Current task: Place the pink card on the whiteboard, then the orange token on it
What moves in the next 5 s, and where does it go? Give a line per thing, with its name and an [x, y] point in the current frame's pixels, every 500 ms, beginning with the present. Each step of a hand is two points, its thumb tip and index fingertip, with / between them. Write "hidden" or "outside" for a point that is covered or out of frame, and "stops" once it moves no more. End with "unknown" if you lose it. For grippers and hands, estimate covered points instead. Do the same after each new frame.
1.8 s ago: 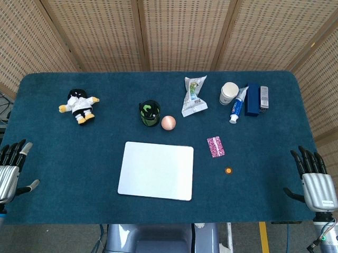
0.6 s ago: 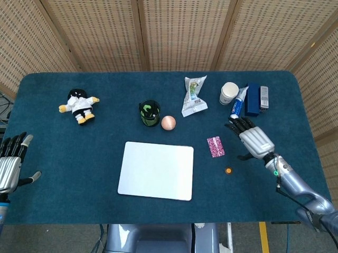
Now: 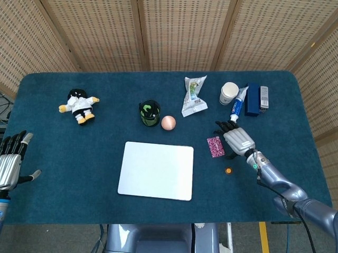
pink patterned card: [216, 147] [216, 147] [216, 147] [216, 147] [216, 148] [213, 148] [199, 151] [181, 160] [168, 160] stops
right robot hand: [226, 158]/[214, 132] [222, 159]/[211, 134] [221, 158]/[210, 134] [221, 158]/[210, 135] [220, 158]/[210, 136] [219, 157]/[208, 135] [205, 161]/[193, 139] [187, 169]/[175, 147] [180, 172]/[165, 146] [198, 172]/[184, 146] [222, 176]/[213, 157]

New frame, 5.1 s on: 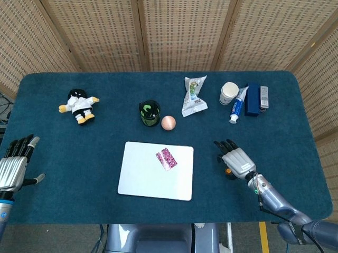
round orange token: [228, 170] [228, 170] [228, 170] [228, 170] [228, 170] [217, 163] [197, 152] hidden hidden hidden hidden
right robot hand: [227, 177]/[219, 160] [227, 178]/[220, 161] [228, 177]/[223, 163] [229, 174]/[224, 165] [228, 173]/[224, 165] [219, 166]/[214, 158] [199, 156]/[192, 148] [178, 160]/[169, 149] [172, 162]/[163, 150] [171, 164]/[161, 152] [172, 164]/[160, 150]

